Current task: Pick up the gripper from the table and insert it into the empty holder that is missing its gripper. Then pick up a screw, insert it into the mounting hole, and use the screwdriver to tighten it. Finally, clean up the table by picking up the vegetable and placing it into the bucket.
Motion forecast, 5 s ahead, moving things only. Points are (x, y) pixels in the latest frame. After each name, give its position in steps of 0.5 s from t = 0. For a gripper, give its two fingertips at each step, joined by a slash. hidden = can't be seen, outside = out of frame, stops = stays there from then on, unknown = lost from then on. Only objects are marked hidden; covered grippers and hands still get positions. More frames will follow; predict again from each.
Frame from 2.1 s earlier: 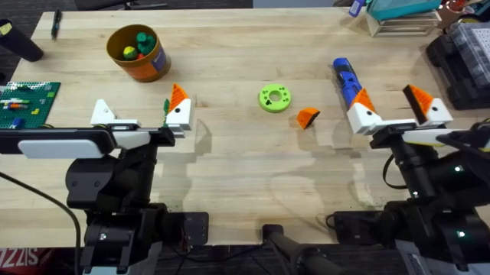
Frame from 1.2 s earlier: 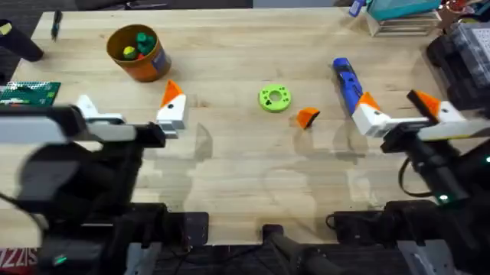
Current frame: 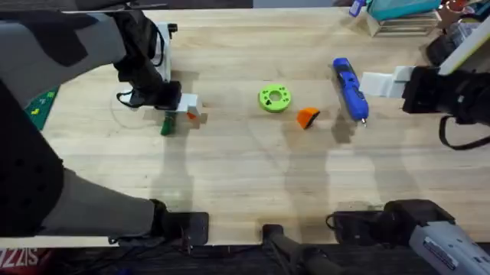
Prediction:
left gripper: (173, 70)/(192, 118) (169, 73)/(184, 121) (178, 56)/(207, 83) (190, 56)/(223, 67) (168, 74)/(230, 99) (170, 97)/(237, 131) (198, 100)/(254, 153) (201, 105)/(256, 154) stops
right gripper: (360, 93)/(381, 89) (360, 93)/(381, 89) (360, 93)/(381, 89) (360, 93)/(381, 89) (360, 93)/(381, 89) (360, 93)/(381, 89) (360, 93)/(381, 89) (360, 93)/(381, 89) (360, 93)/(381, 89) (356, 91)/(377, 87) (325, 102)/(348, 95)

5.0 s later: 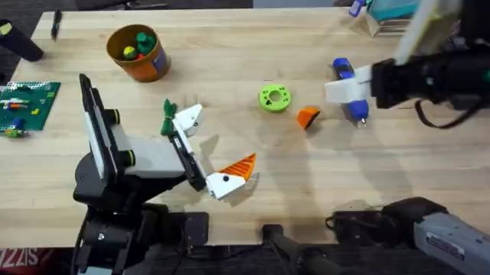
orange gripper finger: (308, 118) (308, 118) (308, 118) (308, 118) (306, 118) (306, 109) (305, 96) (284, 113) (262, 121) (243, 125) (235, 122)
right gripper: (327, 101)/(350, 94) (303, 117)/(325, 105) (294, 128)/(316, 111) (290, 132)/(313, 112) (298, 125)/(311, 114) (306, 110)/(311, 106) (305, 96)/(311, 94) (282, 111)/(288, 114) (262, 117)/(268, 124) (247, 120)/(254, 128) (240, 117)/(246, 125)

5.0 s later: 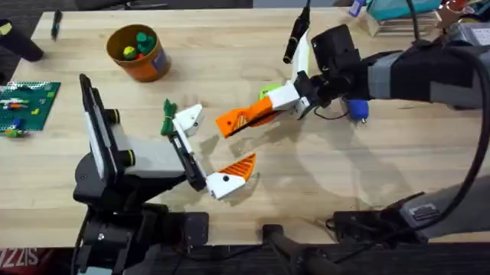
orange gripper finger: (234, 121) (215, 124) (213, 122) (209, 120) (204, 119) (201, 118) (202, 118) stops
left gripper: (201, 105)/(256, 154) (201, 105)/(256, 154) (201, 104)/(255, 153) (200, 104)/(254, 151) (198, 104)/(254, 149) (198, 105)/(253, 147) (208, 108)/(254, 150) (220, 112)/(255, 153) (231, 115)/(256, 155) stops
right gripper: (240, 117)/(246, 125) (220, 118)/(226, 127) (217, 115)/(223, 125) (212, 113)/(218, 123) (206, 112)/(213, 122) (201, 111)/(208, 121) (203, 107)/(209, 118) (204, 102)/(211, 115) (212, 93)/(219, 108) (247, 74)/(257, 87) (274, 76)/(291, 81)

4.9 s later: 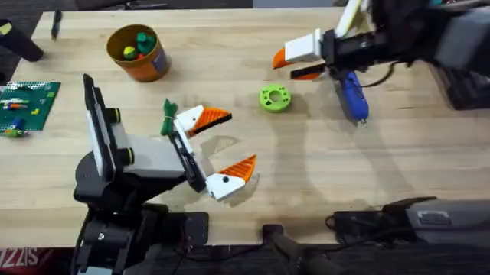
right gripper: (273, 67)/(290, 76) (276, 110)/(295, 102) (261, 119)/(280, 105) (261, 113)/(279, 98) (262, 111)/(278, 97) (264, 109)/(274, 99) (264, 107)/(271, 100) (266, 105)/(269, 102) (267, 102)/(270, 99) (271, 92)/(274, 88) (275, 81)/(278, 78)

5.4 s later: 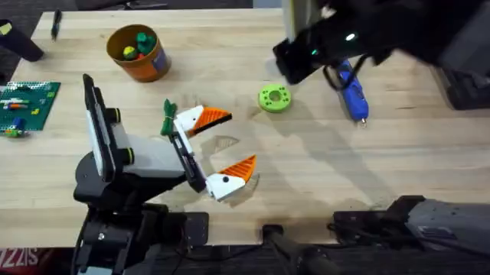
right gripper: (279, 72)/(282, 69) (245, 84)/(248, 81) (211, 97)/(214, 94) (188, 119)/(191, 116) (191, 117)/(194, 114) stops

